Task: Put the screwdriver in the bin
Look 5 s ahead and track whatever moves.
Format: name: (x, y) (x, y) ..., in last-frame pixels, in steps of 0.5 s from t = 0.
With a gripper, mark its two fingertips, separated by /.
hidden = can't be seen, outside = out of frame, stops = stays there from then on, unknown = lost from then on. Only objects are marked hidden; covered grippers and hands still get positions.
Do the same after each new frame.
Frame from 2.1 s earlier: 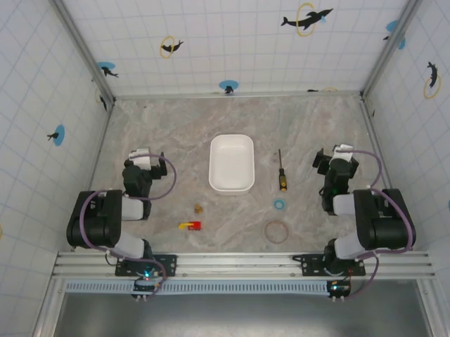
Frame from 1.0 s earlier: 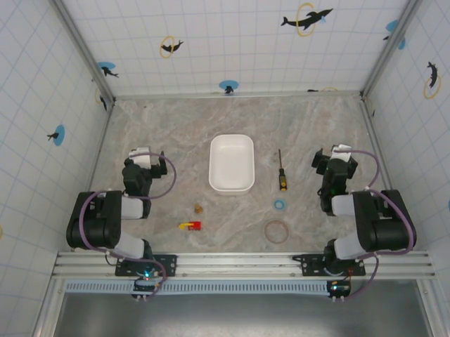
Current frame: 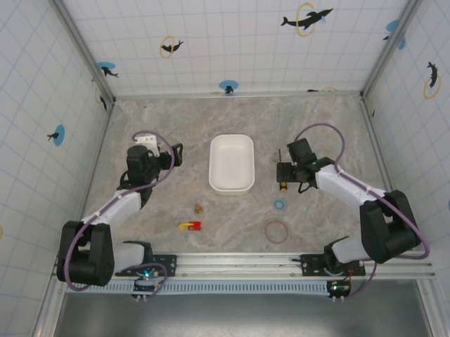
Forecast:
black and yellow screwdriver: (282, 173) (282, 174) (283, 174) (274, 160) (259, 138) (242, 133) (231, 151) (231, 162) (233, 167) (234, 171) (234, 171)
robot's left gripper: (160, 148)/(181, 145) (162, 151)/(182, 149) (161, 154)/(182, 151) stops
robot's right gripper: (280, 172)/(304, 172) (273, 175)/(289, 174) (275, 180)/(286, 179) (276, 180)/(282, 179) (273, 155)/(279, 156) (231, 137)/(237, 137) (228, 158)/(234, 159) (228, 171)/(234, 172) (230, 176)/(236, 177) (231, 176)/(237, 177) (228, 176)/(242, 176)

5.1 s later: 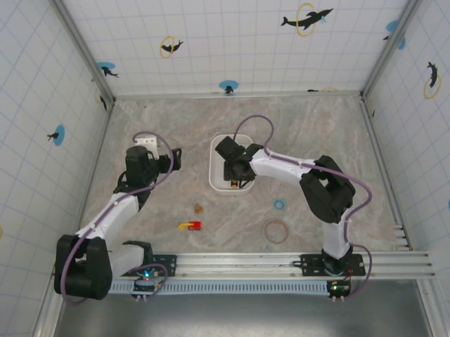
robot's left gripper: (158, 152)/(180, 150) (150, 142)/(174, 142) (137, 140)/(164, 141) (134, 150)/(160, 150) (133, 152)/(158, 150) (136, 154)/(160, 153) stops
robot's right gripper: (229, 174)/(244, 174) (264, 141)/(282, 138) (315, 148)/(335, 149) (322, 150)/(341, 153) (323, 148)/(342, 152) stops

